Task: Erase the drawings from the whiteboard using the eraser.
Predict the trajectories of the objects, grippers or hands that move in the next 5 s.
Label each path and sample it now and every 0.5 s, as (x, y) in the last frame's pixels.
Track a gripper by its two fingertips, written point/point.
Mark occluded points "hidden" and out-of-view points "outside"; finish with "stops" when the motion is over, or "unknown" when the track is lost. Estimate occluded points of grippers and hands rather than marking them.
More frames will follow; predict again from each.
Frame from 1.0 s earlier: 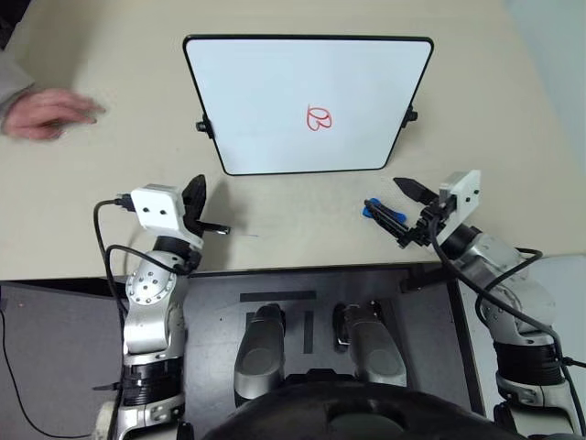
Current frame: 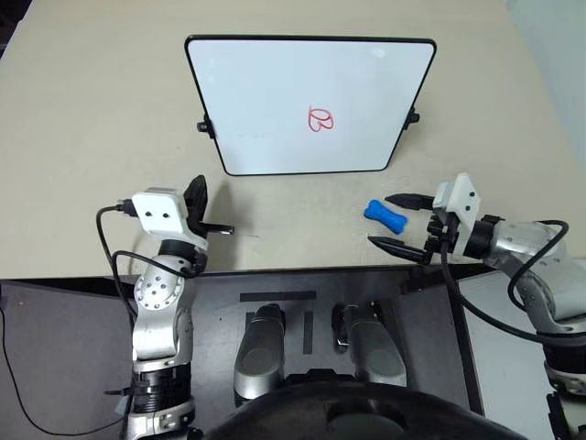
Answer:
blue bone-shaped eraser: (385, 215) (385, 213) (386, 211) (385, 210) (316, 158) (314, 134) (325, 104) (325, 129) (324, 126) (307, 136) (306, 151)
left gripper: (200, 175)/(203, 177) (210, 172)/(213, 174) (212, 169)/(215, 171) (212, 164)/(216, 166) (219, 170)/(223, 171) (218, 168)/(222, 170) (218, 164)/(222, 166) (220, 162)/(224, 163) stops
right gripper: (385, 198)/(368, 237) (380, 207)/(363, 243) (382, 205)/(367, 232) (380, 207)/(375, 214) (309, 159)/(308, 166) (307, 136)/(307, 142) (318, 107)/(316, 114) (319, 132)/(317, 138) (317, 129)/(315, 137) (300, 138)/(299, 145) (299, 152)/(299, 159)

